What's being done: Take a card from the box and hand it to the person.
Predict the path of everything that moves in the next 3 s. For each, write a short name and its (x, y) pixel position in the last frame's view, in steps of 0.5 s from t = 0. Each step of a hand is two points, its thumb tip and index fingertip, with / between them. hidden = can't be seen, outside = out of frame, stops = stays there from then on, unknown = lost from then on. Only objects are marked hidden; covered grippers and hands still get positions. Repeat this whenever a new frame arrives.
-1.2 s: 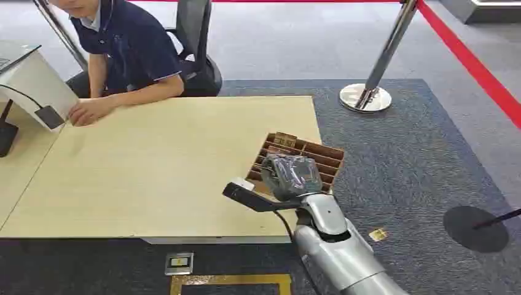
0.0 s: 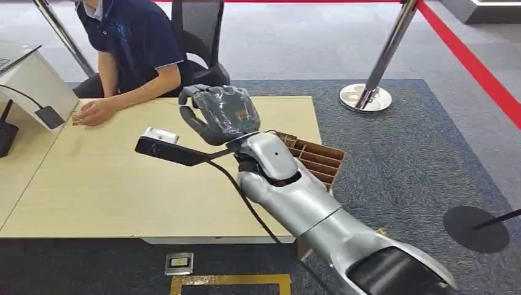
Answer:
small brown printed card: (186, 105) (175, 115) (172, 122) (127, 120) (83, 116) (81, 117) (91, 119)
right gray five-fingered robot hand: (182, 109)/(182, 101) (170, 118)/(170, 110) (170, 126)/(169, 115) (195, 141)/(191, 108) (284, 188)/(313, 136) outside outside
human hand on the left: (79, 112)/(73, 119) (169, 126)/(159, 135) (169, 120)/(155, 126) (126, 114)/(119, 120) (81, 110)/(79, 118) (91, 112)/(88, 120) (122, 113)/(117, 120)

